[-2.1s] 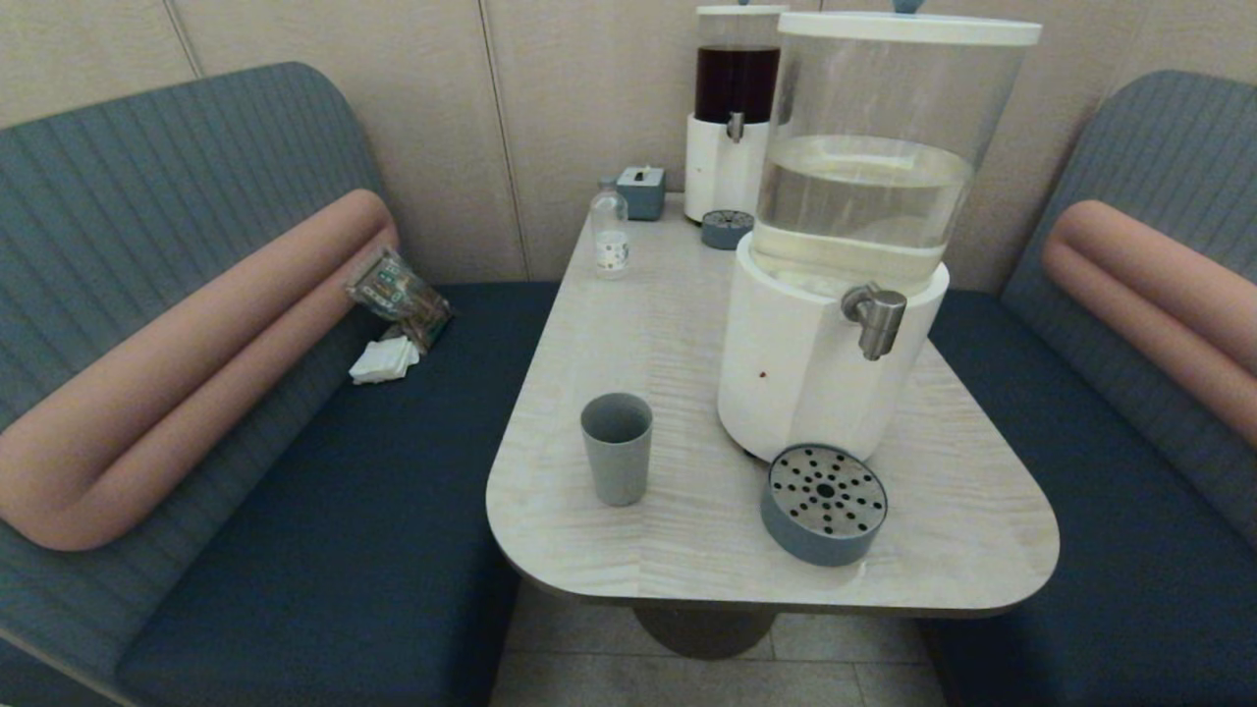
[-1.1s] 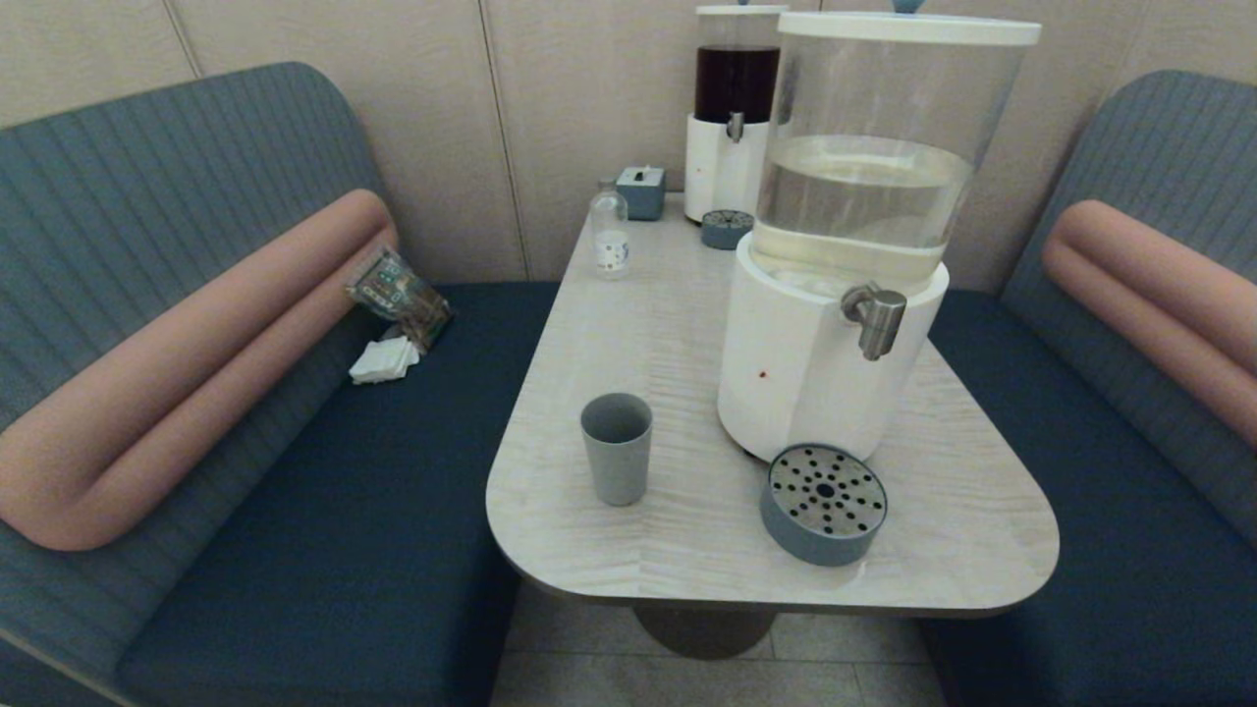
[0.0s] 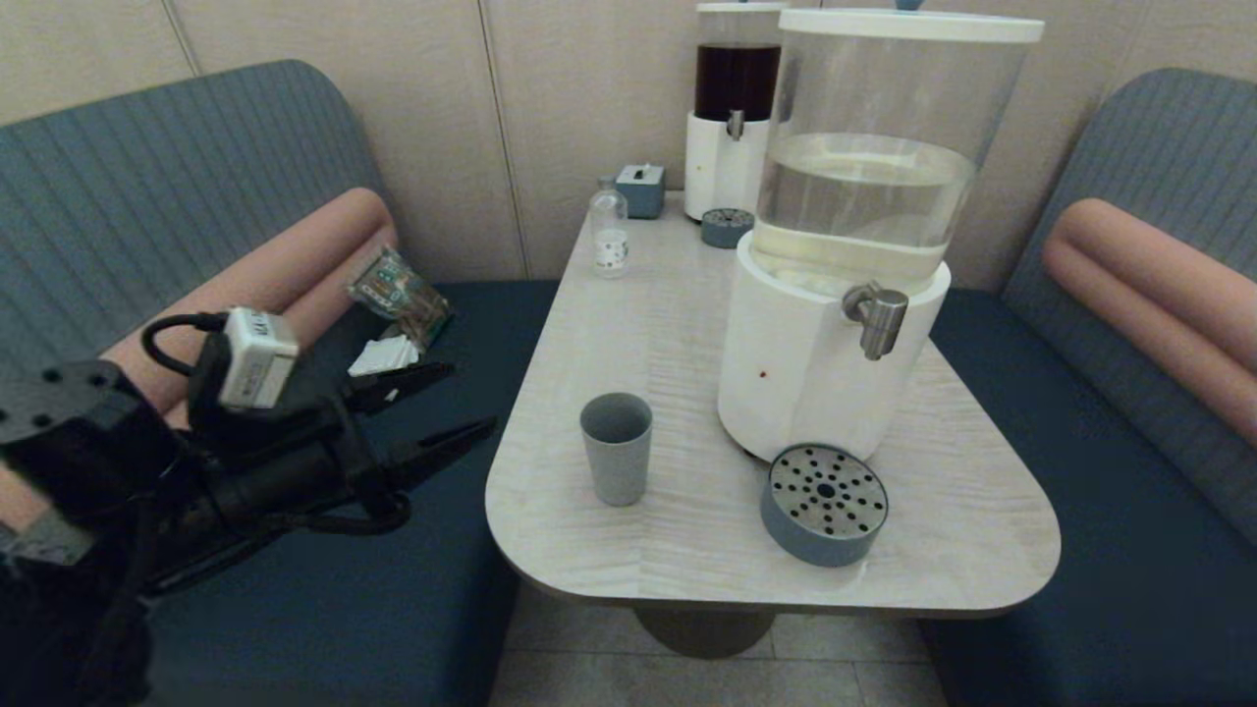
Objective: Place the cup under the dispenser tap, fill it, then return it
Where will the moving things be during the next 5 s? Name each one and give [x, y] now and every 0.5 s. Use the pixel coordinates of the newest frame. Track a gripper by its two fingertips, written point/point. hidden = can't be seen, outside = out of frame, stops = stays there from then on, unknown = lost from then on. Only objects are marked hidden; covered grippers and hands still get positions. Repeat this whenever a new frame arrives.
gray cup: [617, 448] [617, 448] [617, 448] [622, 444] [627, 441] [665, 435] [725, 427] [786, 419] [805, 427] [820, 434] [831, 435]
robot's left gripper: [447, 362]/[486, 412] [511, 389]/[543, 449] [537, 419]/[565, 482] [591, 428]/[618, 495] [608, 411]/[646, 468] [627, 412]/[655, 447] [683, 406]/[714, 443] [781, 398]/[823, 444] [806, 401]/[845, 445] [814, 410]/[850, 453] [818, 410]/[853, 453]

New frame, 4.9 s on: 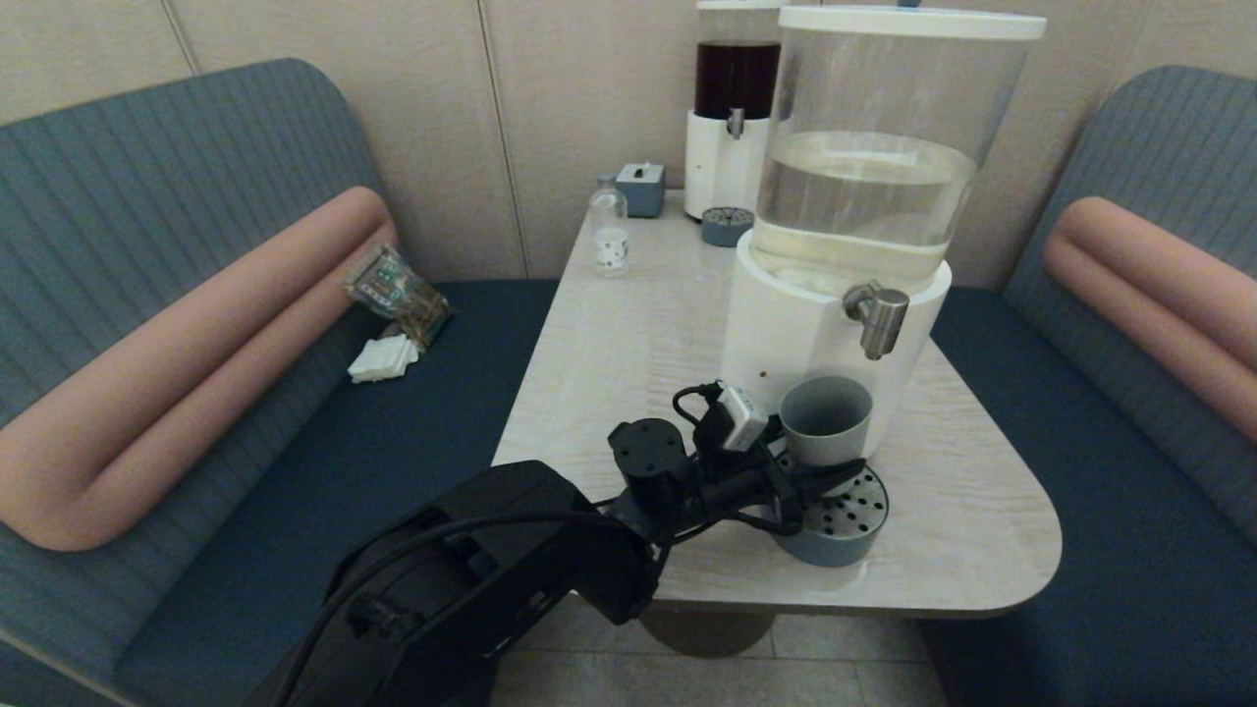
robot's left gripper: [818, 409]/[853, 452] [813, 405]/[858, 460] [805, 404]/[857, 468] [780, 424]/[835, 493] [707, 443]/[760, 510] [495, 378]/[516, 394] [212, 331]/[214, 332] outside outside outside outside

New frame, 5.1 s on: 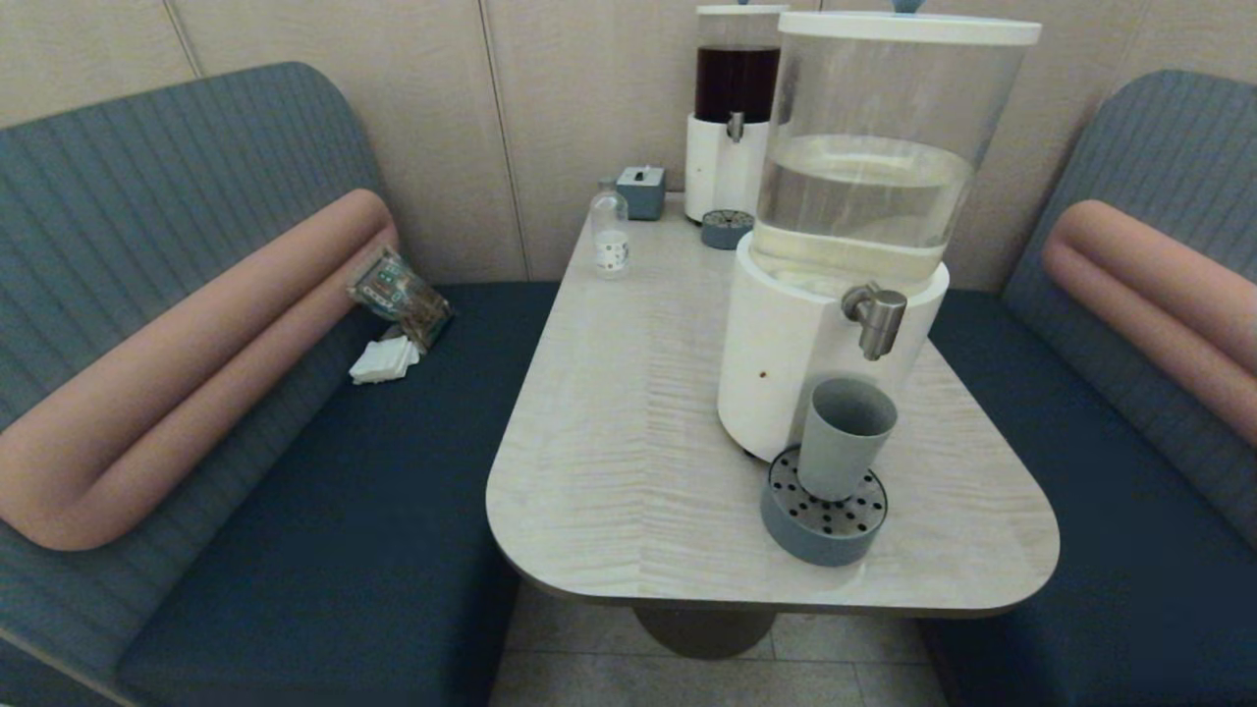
robot's right gripper: outside outside outside [1028, 278]/[1030, 278] [940, 279]/[942, 279] [908, 278]/[910, 278] [886, 285]/[888, 285] [872, 286]/[874, 286] [860, 291]/[862, 291] [848, 279]/[849, 279] [853, 273]/[855, 273]

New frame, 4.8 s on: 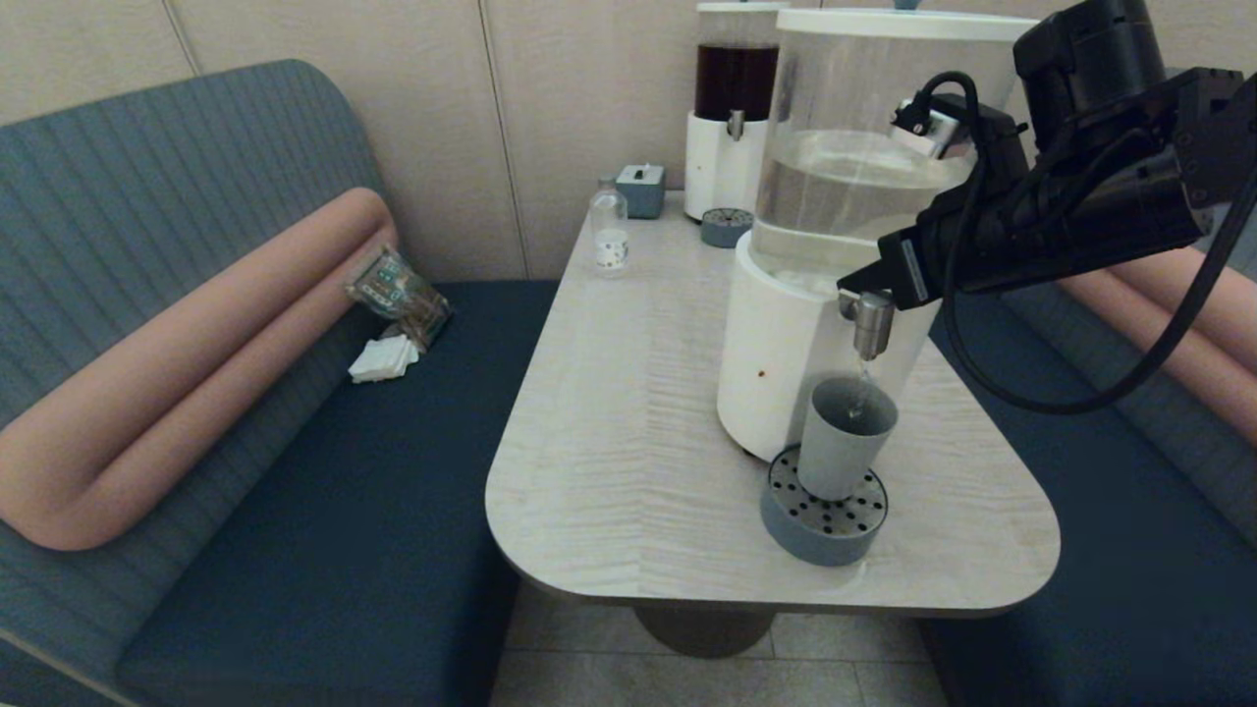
robot's right gripper: [848, 283]/[850, 282] [882, 239]/[884, 239] [977, 230]/[979, 229] [1222, 231]/[1225, 230] outside outside outside outside outside stops

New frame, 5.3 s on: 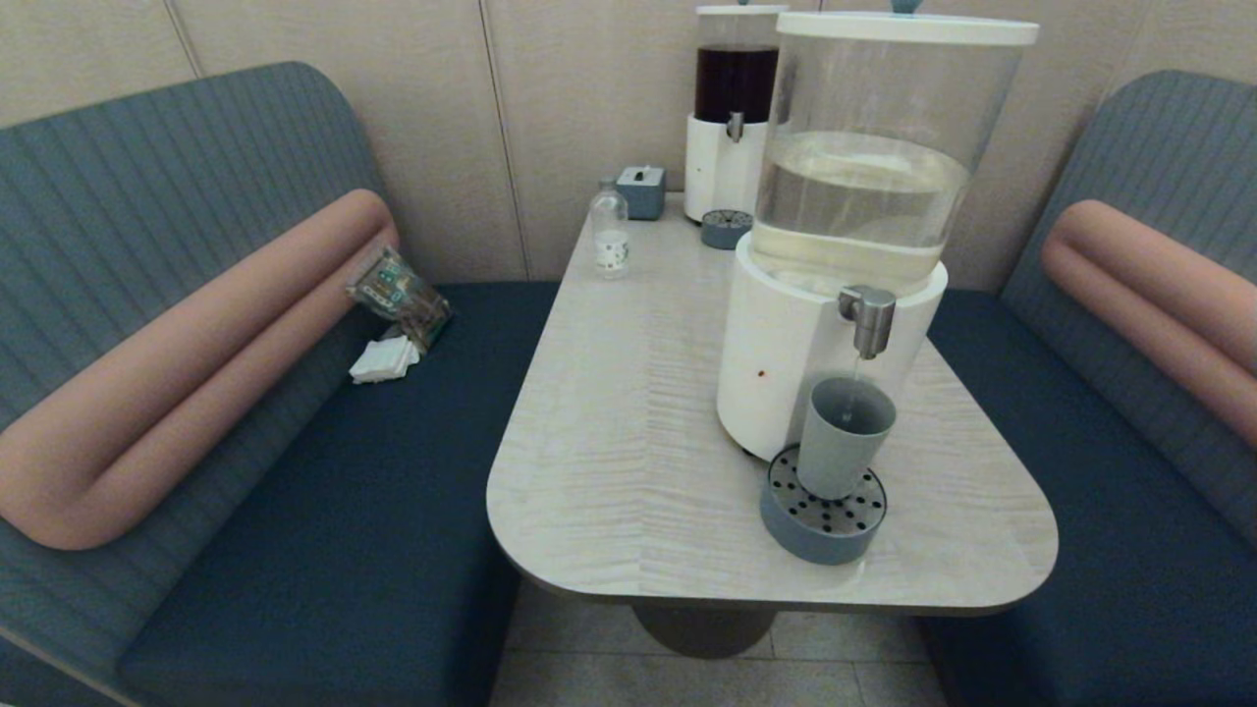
robot's left gripper: outside outside [260, 211]/[261, 211] [488, 202]/[488, 202] [619, 272]/[620, 273] [716, 271]/[718, 272] [782, 278]/[783, 279] [853, 254]/[854, 255] [857, 277]/[859, 278] stops

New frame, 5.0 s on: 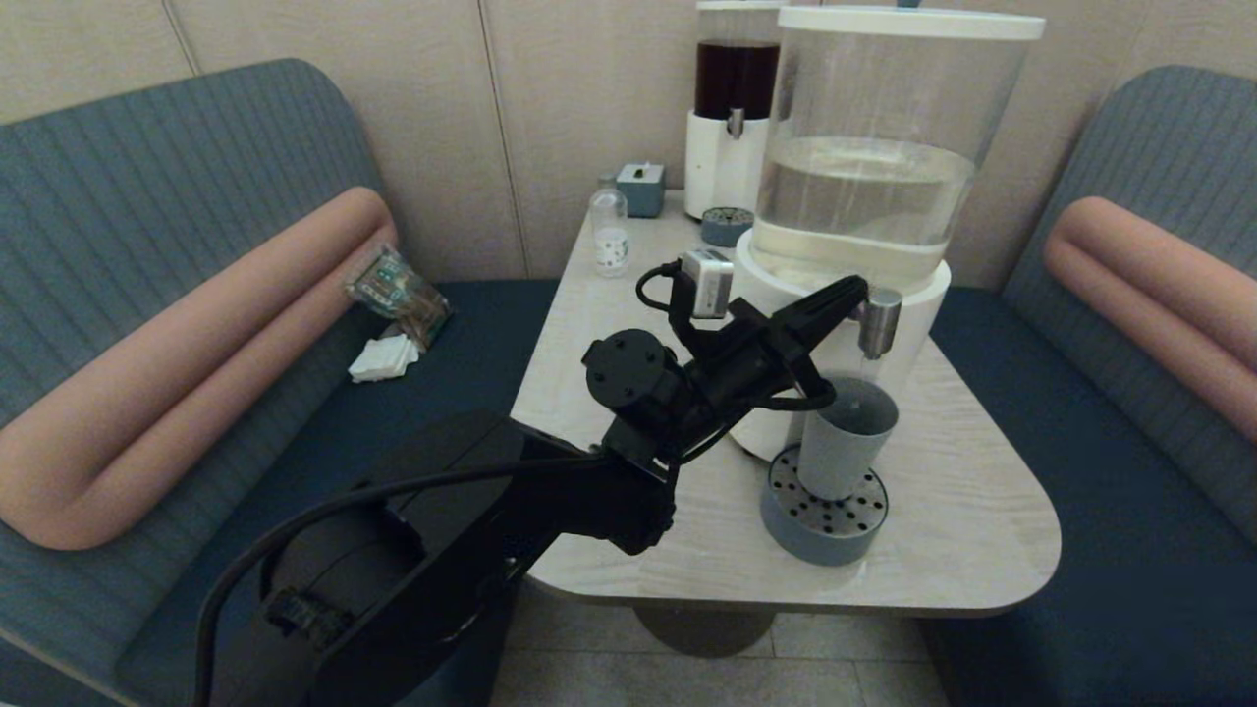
robot's left gripper: [851, 281]/[853, 282] [853, 283]/[854, 284] [855, 281]/[857, 281] [862, 280]/[864, 281] [873, 288]/[874, 289] [880, 300]/[881, 301] [888, 305]/[889, 306] [900, 303]/[901, 304] [911, 304]/[912, 304] [908, 296]/[909, 297] [911, 250]/[912, 251]

